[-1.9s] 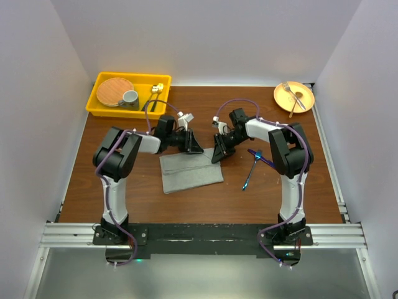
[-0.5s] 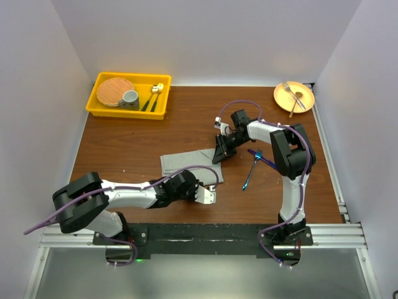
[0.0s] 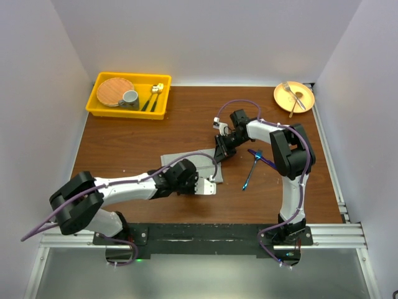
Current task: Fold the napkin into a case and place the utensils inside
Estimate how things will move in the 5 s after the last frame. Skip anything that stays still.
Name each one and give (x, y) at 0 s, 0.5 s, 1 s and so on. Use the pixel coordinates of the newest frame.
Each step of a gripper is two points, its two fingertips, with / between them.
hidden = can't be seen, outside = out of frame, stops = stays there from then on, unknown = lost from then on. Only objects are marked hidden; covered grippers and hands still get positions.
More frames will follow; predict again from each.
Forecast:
grey cloth napkin: (191, 170) (191, 170) (192, 170) (192, 166) (192, 163) (192, 163) (192, 164) (188, 177) stops
robot's left gripper: (192, 183)/(192, 183) (193, 183)/(192, 189) (195, 185)/(195, 185) (197, 174)/(197, 174) (194, 156)/(194, 156) (191, 159)/(191, 159) (191, 162)/(191, 162) (187, 174)/(187, 174) (187, 174)/(187, 174) (187, 174)/(187, 174) (185, 167)/(186, 169)
robot's right gripper: (214, 163)/(215, 163) (214, 163)/(216, 163) (215, 163)/(216, 163) (215, 164)/(217, 164) (216, 164)/(217, 164) (216, 163)/(218, 163) (216, 151)/(220, 149) (208, 158)/(213, 152) (204, 174)/(206, 163) (205, 172)/(205, 171) (208, 172)/(208, 172)

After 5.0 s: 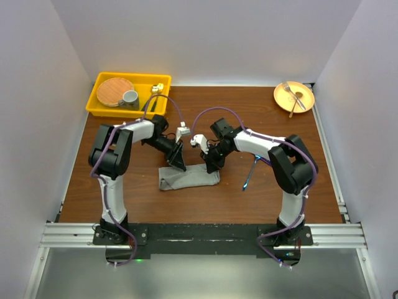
robot's left gripper: (185, 167)/(186, 169) (174, 154)/(176, 163) (176, 169)/(178, 178) (178, 165)/(178, 165) (176, 165)/(178, 173) (174, 175)/(174, 175) (174, 168)/(174, 168) (175, 170)/(175, 170) (175, 170)/(175, 170) (171, 173)/(171, 173) (176, 155)/(181, 163)
robot's right gripper: (208, 172)/(208, 172) (208, 172)/(208, 172) (208, 171)/(208, 171) (208, 171)/(208, 171) (208, 171)/(208, 171) (208, 171)/(208, 171) (209, 170)/(209, 170) (209, 168)/(209, 168) (203, 161)/(204, 160) (205, 162)/(205, 162) (207, 163)/(207, 163)

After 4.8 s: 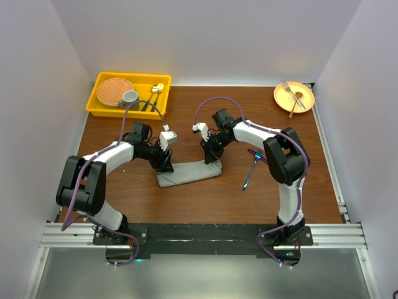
robot's left gripper: (170, 165)/(174, 170) (190, 156)/(195, 163) (202, 154)/(205, 160) (203, 156)/(207, 161) (200, 157)/(203, 162) (203, 159)/(206, 163) (204, 164)/(204, 164) (203, 167)/(203, 167) (201, 163)/(204, 166) (205, 161)/(208, 164) (206, 165)/(206, 165)

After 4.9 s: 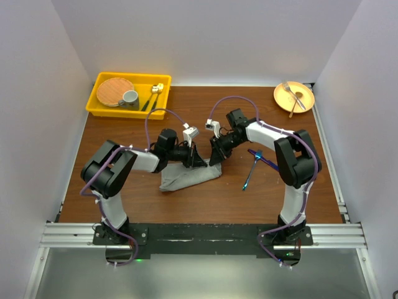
robot's left gripper: (207, 164)/(207, 164) (203, 171)/(203, 171) (202, 174)/(202, 174) (203, 173)/(203, 173) (204, 173)/(204, 173) (204, 173)/(204, 173) (204, 172)/(204, 172) (207, 165)/(207, 165) (204, 167)/(204, 167) (208, 161)/(208, 161) (208, 161)/(208, 161)

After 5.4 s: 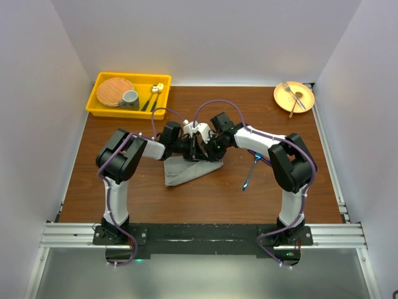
grey cloth napkin: (190, 169) (190, 167) (190, 165) (192, 161) stops
robot's left gripper: (208, 159)/(208, 159) (198, 156)/(201, 156) (193, 165)/(194, 165) (198, 151)/(198, 151) (194, 157)/(194, 157) stops
robot's right gripper: (210, 160)/(210, 160) (210, 157)/(210, 157) (210, 157)/(210, 157) (210, 156)/(210, 156) (210, 150)/(210, 150) (209, 152)/(212, 147) (201, 156)/(204, 149) (203, 156)/(204, 150) (204, 157)/(205, 152) (204, 151)/(204, 151) (204, 151)/(204, 147)

